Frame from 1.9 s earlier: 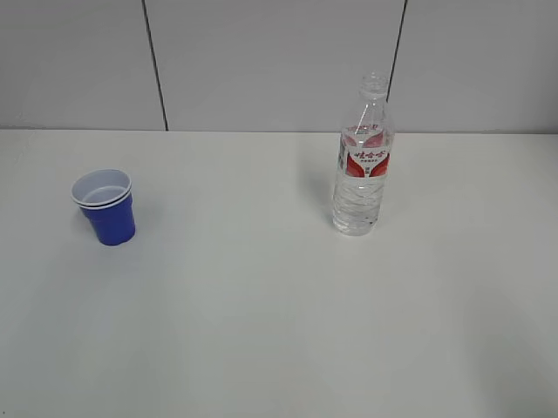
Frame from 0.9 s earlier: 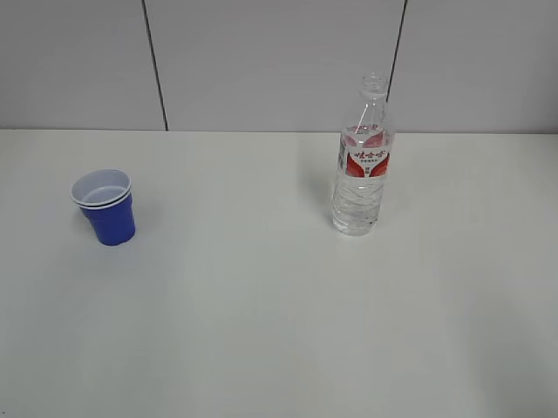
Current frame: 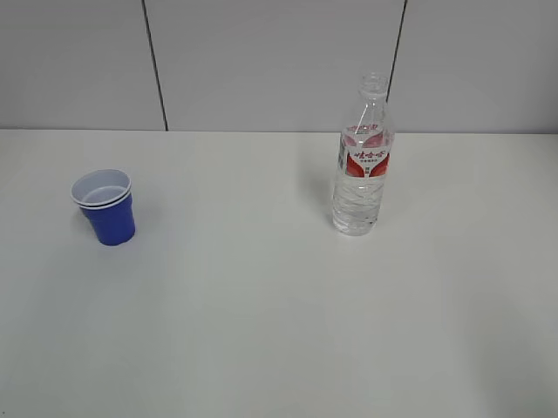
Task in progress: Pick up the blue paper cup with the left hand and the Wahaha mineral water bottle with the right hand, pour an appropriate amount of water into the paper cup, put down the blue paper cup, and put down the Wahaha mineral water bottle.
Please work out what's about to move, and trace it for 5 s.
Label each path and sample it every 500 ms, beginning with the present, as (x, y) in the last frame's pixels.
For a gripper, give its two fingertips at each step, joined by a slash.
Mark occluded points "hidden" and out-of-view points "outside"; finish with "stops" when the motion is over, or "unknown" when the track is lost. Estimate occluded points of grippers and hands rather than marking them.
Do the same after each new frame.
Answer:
blue paper cup: (106, 206) (106, 206) (106, 206) (106, 206) (106, 206) (106, 206) (106, 206) (106, 205) (109, 200) (112, 195) (115, 179)
robot's left gripper: outside outside outside outside/(30, 214) (37, 226)/(85, 232) (67, 224)/(117, 230) (81, 226)/(129, 229) (86, 220)/(133, 221) (90, 204)/(135, 205) (98, 189)/(134, 191) (109, 174)/(145, 180)

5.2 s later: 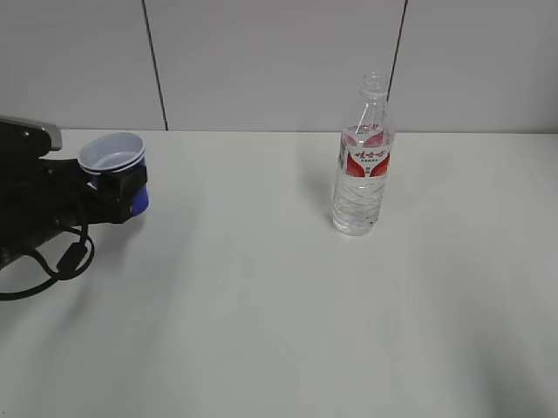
robot's right gripper: outside outside (523, 105)/outside (428, 180)/(476, 167) (359, 189)/(410, 179) (350, 201)/(401, 196) (342, 185)/(399, 181) (339, 184)/(394, 181) (337, 177)/(389, 173) (333, 173)/(382, 169) (330, 170)/(377, 165)

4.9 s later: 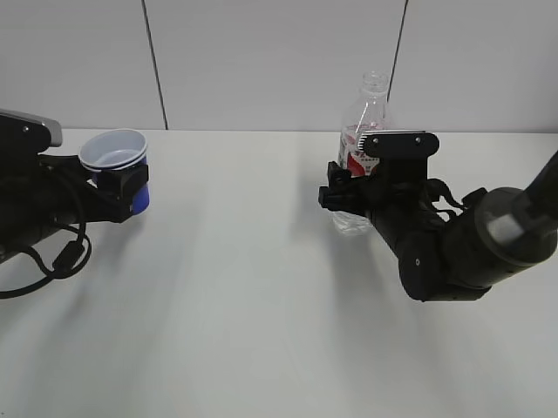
blue paper cup: (117, 172) (118, 172) (119, 173) (129, 177) (178, 188) (214, 200) (233, 216) (240, 223) (242, 226) (244, 228) (247, 231)
clear Wahaha water bottle: (363, 160) (360, 159) (359, 160) (359, 165) (361, 144) (347, 135) (343, 140) stops
robot's left gripper: (108, 164)/(145, 172) (109, 164)/(146, 173) (110, 164)/(147, 173) (120, 167)/(156, 178) (167, 174)/(201, 190) (208, 190)/(242, 211) (228, 208)/(261, 232) (231, 211)/(263, 237) (232, 211)/(264, 238) (236, 215)/(267, 244) (236, 215)/(267, 244)
robot's right gripper: (334, 171)/(381, 167) (326, 167)/(370, 163) (330, 168)/(365, 164) (330, 173)/(366, 167) (326, 159)/(364, 147) (316, 158)/(350, 131) (320, 163)/(346, 125) (332, 163)/(351, 121) (337, 157)/(350, 114) (339, 152)/(349, 109) (342, 148)/(348, 104)

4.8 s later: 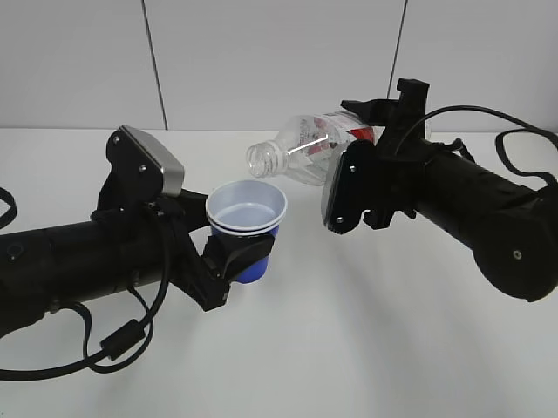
robot's left gripper: (236, 215)/(267, 244) (236, 216)/(268, 244) (240, 219)/(270, 250) (240, 220)/(270, 251) stops

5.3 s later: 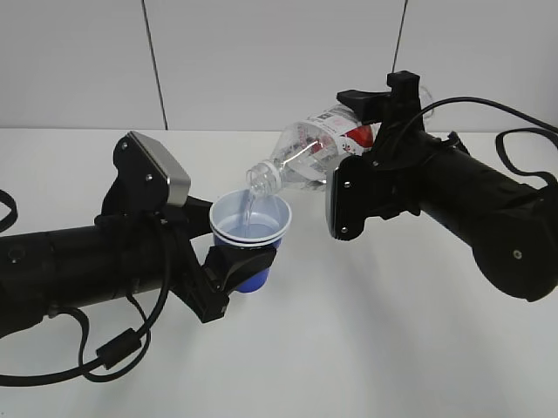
blue paper cup: (249, 239) (249, 239) (240, 234) (215, 221) (190, 207) (170, 200) (164, 200) (171, 195) (172, 199) stops
clear Wahaha water bottle: (343, 139) (343, 139) (345, 136) (348, 132) (352, 129) (353, 134) (350, 147) (350, 145) (350, 145) (350, 145) (346, 142)
robot's left gripper: (240, 223)/(269, 255) (239, 224)/(269, 256) (239, 225)/(269, 257) (231, 216)/(263, 243) (198, 195)/(234, 209) (152, 195)/(187, 203) (159, 192)/(192, 199) (161, 190)/(197, 198) (162, 196)/(198, 204) (158, 211)/(199, 221) (136, 236)/(179, 245)
robot's right gripper: (345, 137)/(347, 95) (345, 137)/(347, 95) (342, 138)/(350, 93) (331, 135)/(361, 97) (327, 136)/(364, 107) (323, 154)/(359, 131) (321, 165)/(356, 143) stops

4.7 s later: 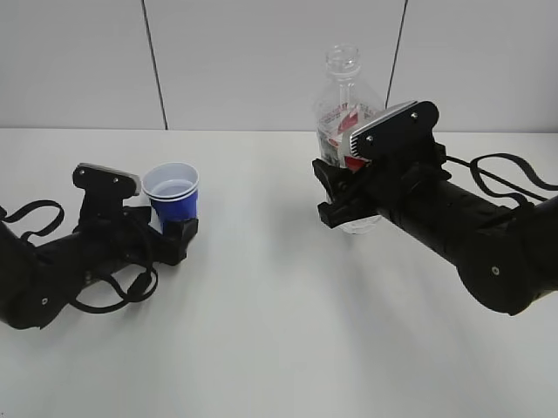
clear Wahaha water bottle: (350, 145) (343, 140) (330, 153) (332, 156) (334, 158) stops
robot's left gripper: (155, 219)/(196, 228) (124, 232)/(169, 243) (89, 193)/(139, 205) (86, 190)/(136, 202) (86, 191)/(135, 202) (87, 195)/(135, 206) (66, 216)/(115, 225) outside/(7, 285) outside stops
robot's right gripper: (321, 165)/(356, 144) (315, 157)/(351, 139) (304, 167)/(338, 156) (304, 168)/(342, 159) (309, 181)/(350, 171) (319, 211)/(360, 201) (341, 208)/(386, 192) (394, 263)/(439, 235) outside outside outside

